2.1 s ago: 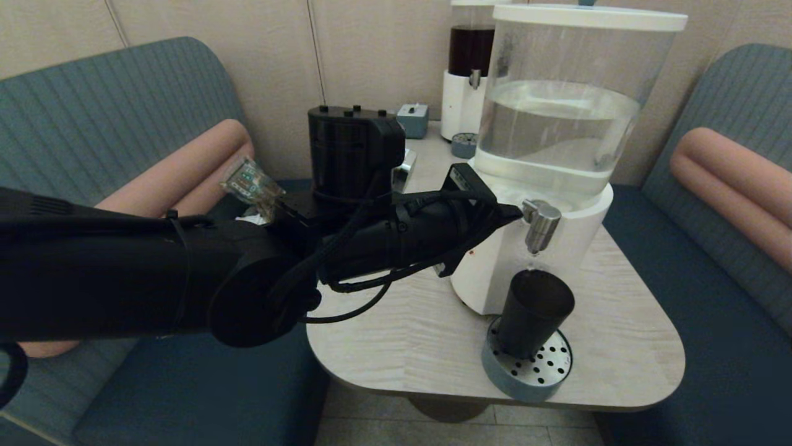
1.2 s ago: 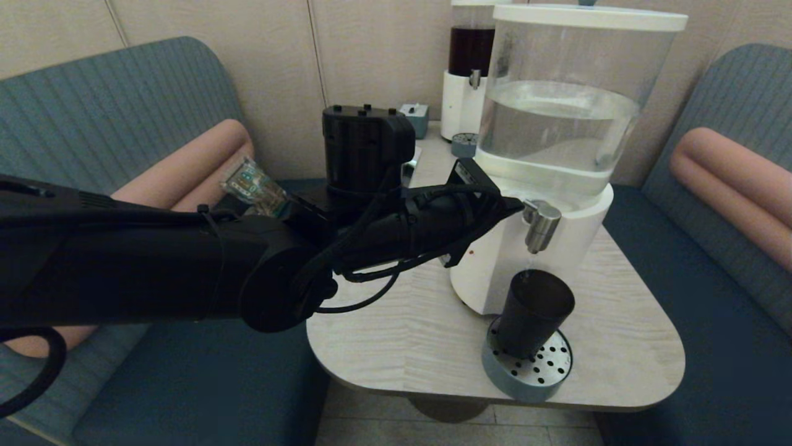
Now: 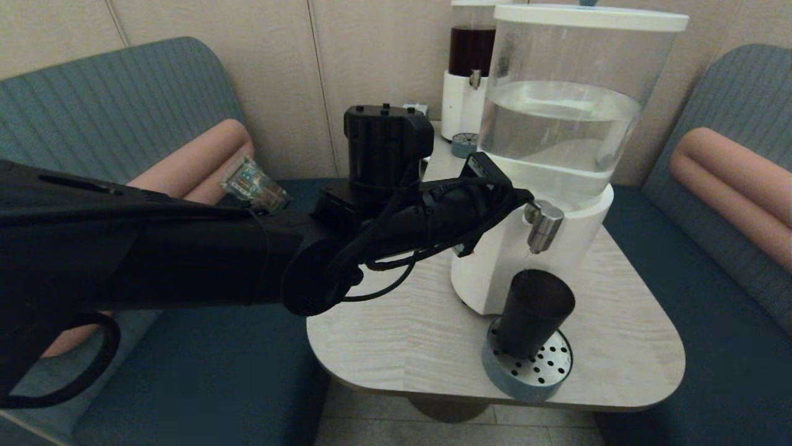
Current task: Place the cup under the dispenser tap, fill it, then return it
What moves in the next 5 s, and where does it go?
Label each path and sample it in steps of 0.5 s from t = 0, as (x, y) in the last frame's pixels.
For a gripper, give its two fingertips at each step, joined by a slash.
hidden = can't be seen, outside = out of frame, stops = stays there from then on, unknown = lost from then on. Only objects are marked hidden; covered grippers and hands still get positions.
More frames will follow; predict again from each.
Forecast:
black robot gripper: (531, 193)/(535, 198) (536, 191)/(539, 196) (544, 188)/(548, 193) (561, 176)/(566, 182) (532, 192)/(536, 197) (522, 198)/(526, 203) (523, 201)/(527, 205) (528, 201)/(532, 205) (533, 199)/(537, 203) (540, 201)/(544, 206) (550, 206)/(554, 211)

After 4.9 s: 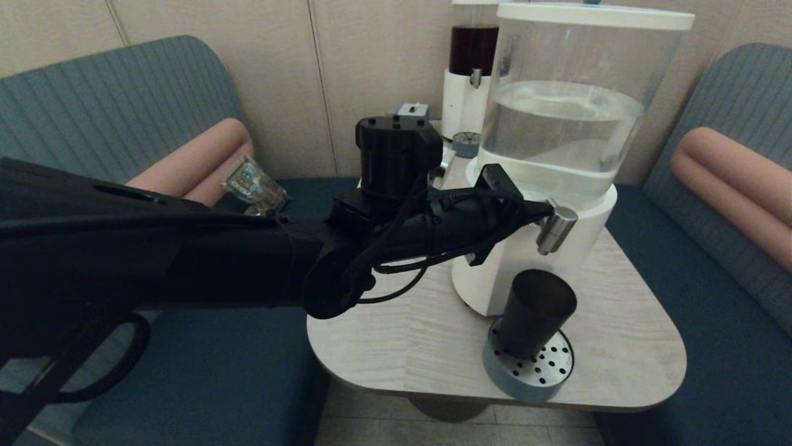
black robot gripper: (549, 206)/(553, 211) (553, 208)/(557, 213) (549, 211)/(553, 216) (540, 224)/(544, 229) (477, 253)/(481, 258) (440, 290)/(444, 296) (417, 329)/(422, 337) (411, 349)/(428, 378) (441, 330)/(475, 385) (472, 308)/(513, 371) (480, 303)/(520, 363)

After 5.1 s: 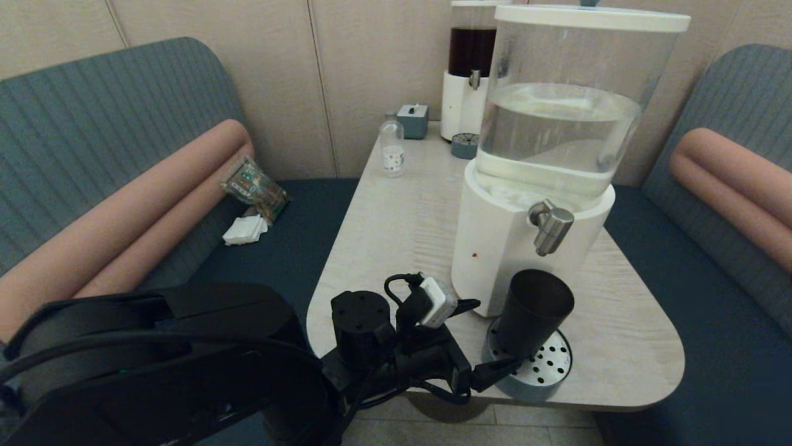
black plastic cup: (535, 315) (535, 315) (535, 315) (535, 313) (532, 309) (529, 305) (525, 300) (519, 305) (490, 307) (425, 268) (363, 239)
black robot gripper: (480, 302)/(520, 362) (482, 299)/(524, 357) (490, 292)/(532, 350) (505, 289)/(545, 343) (512, 288)/(549, 337) (515, 286)/(551, 330) (519, 285)/(552, 323) (512, 289)/(548, 327) (483, 292)/(521, 330) (420, 258)/(454, 286) (357, 232)/(390, 251)

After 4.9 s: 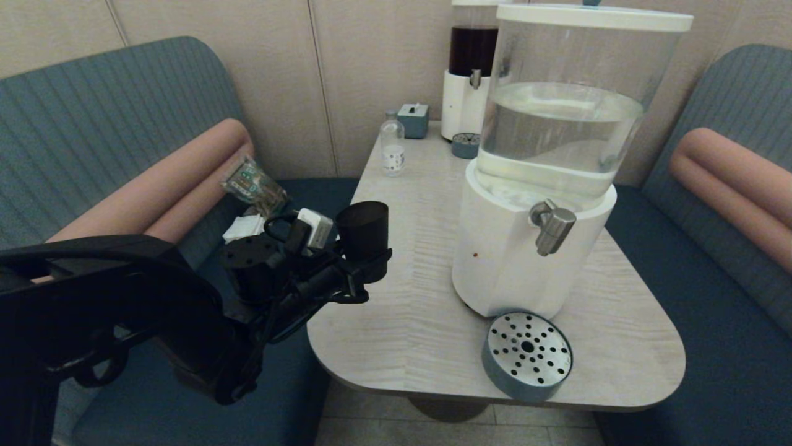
black plastic cup: (365, 239) (359, 240) (361, 247) (364, 253) stops
black robot gripper: (359, 232)/(392, 251) (353, 233)/(384, 250) (352, 238)/(387, 258) (351, 244)/(390, 266) (349, 254)/(390, 273) (333, 270)/(371, 291) (312, 289)/(346, 313) outside outside outside outside

